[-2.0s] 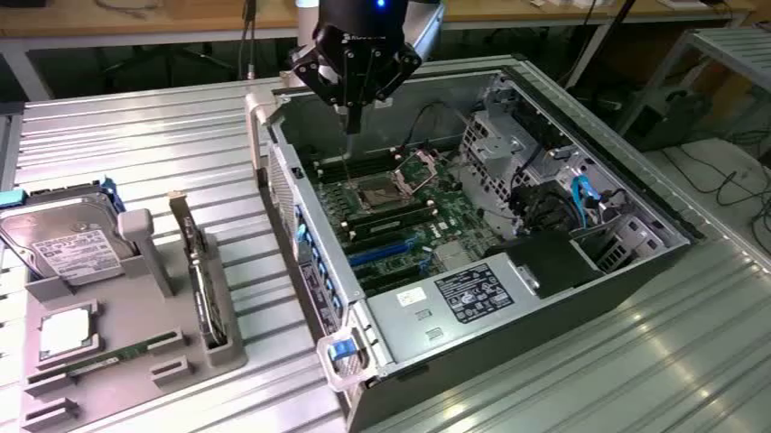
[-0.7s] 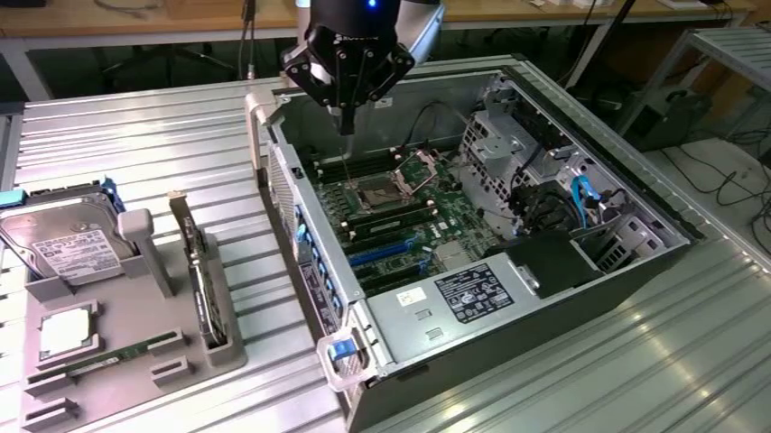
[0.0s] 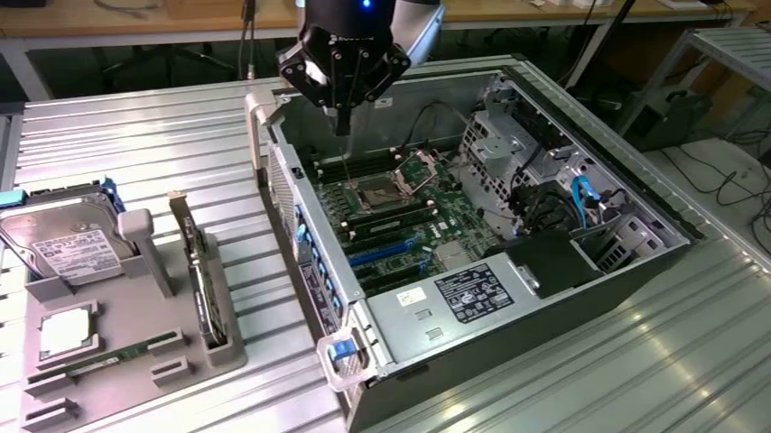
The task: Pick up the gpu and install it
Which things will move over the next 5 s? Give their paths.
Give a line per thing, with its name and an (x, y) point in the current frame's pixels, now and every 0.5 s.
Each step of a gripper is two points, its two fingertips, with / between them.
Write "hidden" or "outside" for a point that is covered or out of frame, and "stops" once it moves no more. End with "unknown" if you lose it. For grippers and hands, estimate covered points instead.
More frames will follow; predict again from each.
gripper: (341, 130)/(340, 130) (336, 130)/(335, 131) (329, 132)/(329, 132) (324, 133)/(323, 133) (319, 134)/(318, 134) (313, 136)/(312, 136) (307, 137)/(307, 137) (302, 139)/(301, 139) (296, 140)/(296, 140) (290, 141)/(289, 141) (285, 142)/(284, 142)

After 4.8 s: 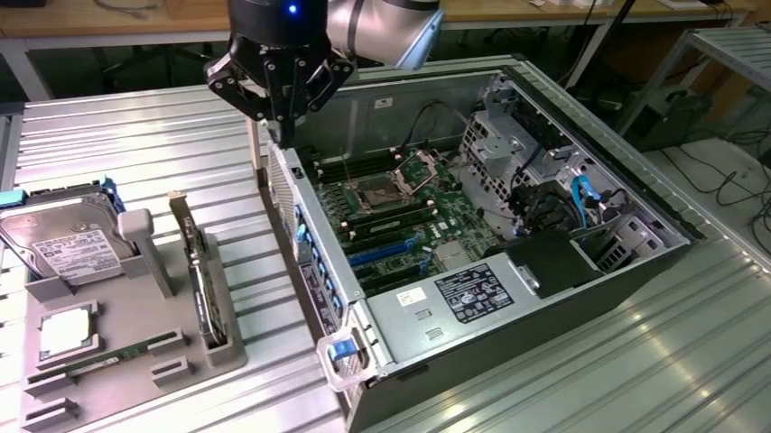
gripper: (287, 142)/(286, 142) (281, 143)/(280, 143) (276, 145)/(275, 145) (271, 146)/(270, 146) (265, 147)/(265, 147) (260, 149)/(259, 149) (254, 150)/(253, 150) (248, 151)/(248, 152) (243, 153)/(242, 153) (236, 155)/(235, 155) (230, 157)/(229, 157)

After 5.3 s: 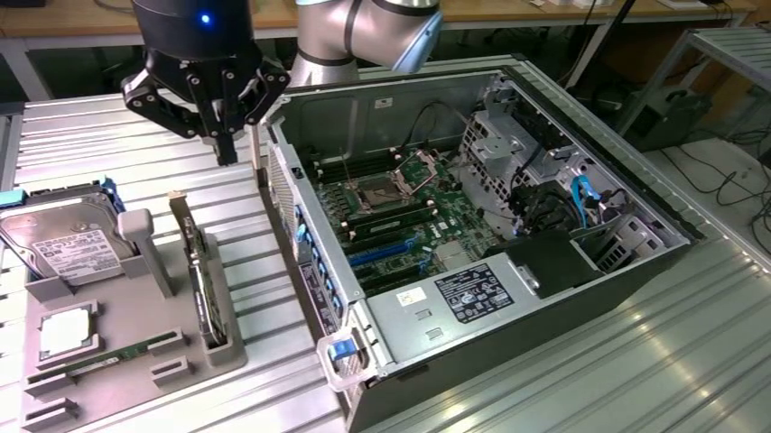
gripper: (227, 158)/(226, 158) (221, 159)/(220, 160) (215, 161)/(214, 161) (209, 163)/(209, 163) (202, 165)/(201, 165) (194, 167)/(193, 167) (187, 169)/(186, 169) (180, 171)/(180, 171) (173, 174)/(173, 174) (170, 178)/(170, 178) (165, 183)/(164, 183)

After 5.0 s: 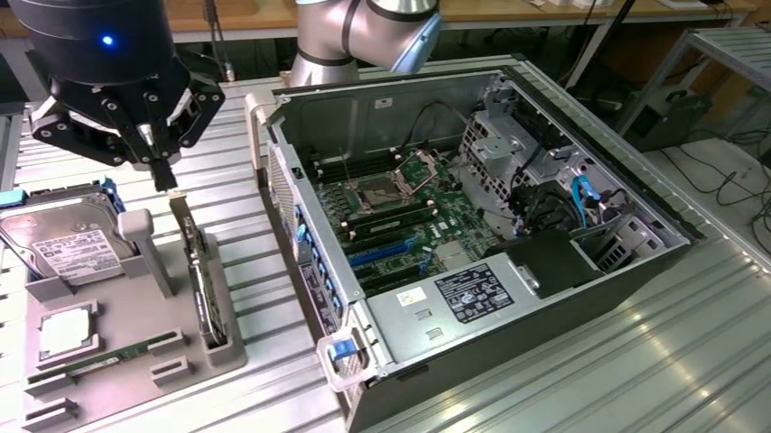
gripper: (165, 183)/(164, 183) (160, 187)/(159, 187) (162, 192)/(161, 192) (162, 196)/(161, 196) (162, 196)/(161, 196) (162, 196)/(161, 196) (162, 196)/(161, 196) (174, 192)/(149, 200) (190, 192)/(136, 207) (191, 196)/(138, 210) (194, 205)/(142, 219)

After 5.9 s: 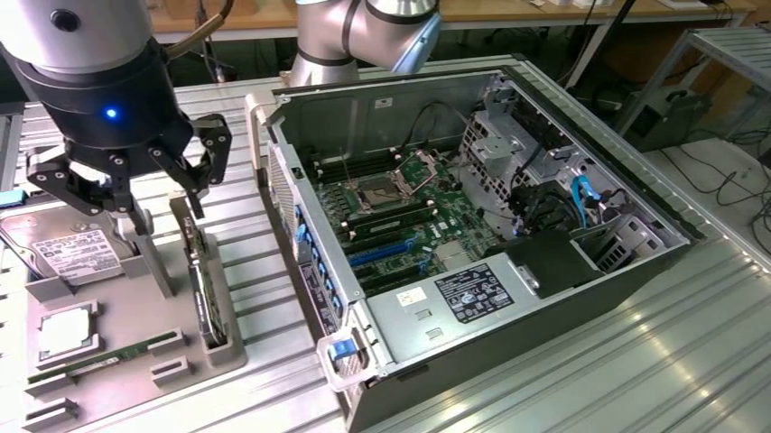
gripper: (196, 213)/(146, 227) (198, 220)/(148, 234) (200, 225)/(151, 240) (201, 231)/(153, 245) (204, 237)/(156, 251) (205, 243)/(159, 256) (207, 249)/(162, 263) (211, 258)/(164, 272) (215, 261)/(163, 277) (217, 266)/(166, 282) (218, 269)/(168, 284)

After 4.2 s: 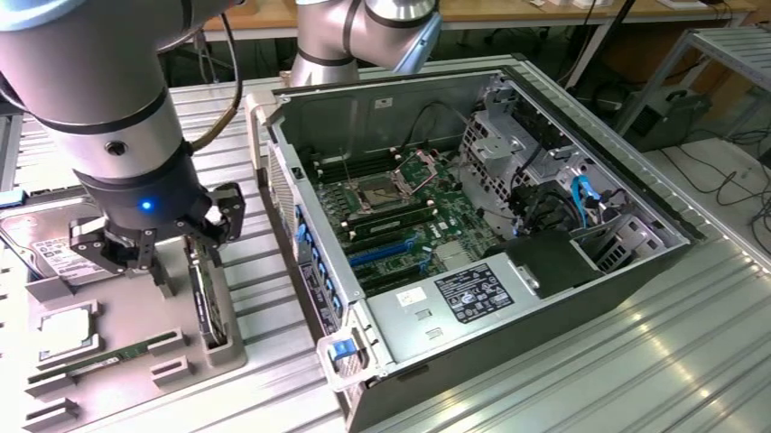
gripper: (216, 263)/(165, 279) (217, 267)/(167, 283) (218, 270)/(169, 286) (219, 275)/(171, 290) (221, 279)/(174, 294) (222, 282)/(176, 297) (223, 286)/(178, 301) (223, 286)/(178, 301) (221, 289)/(182, 302) (220, 292)/(187, 302) (220, 292)/(189, 302)

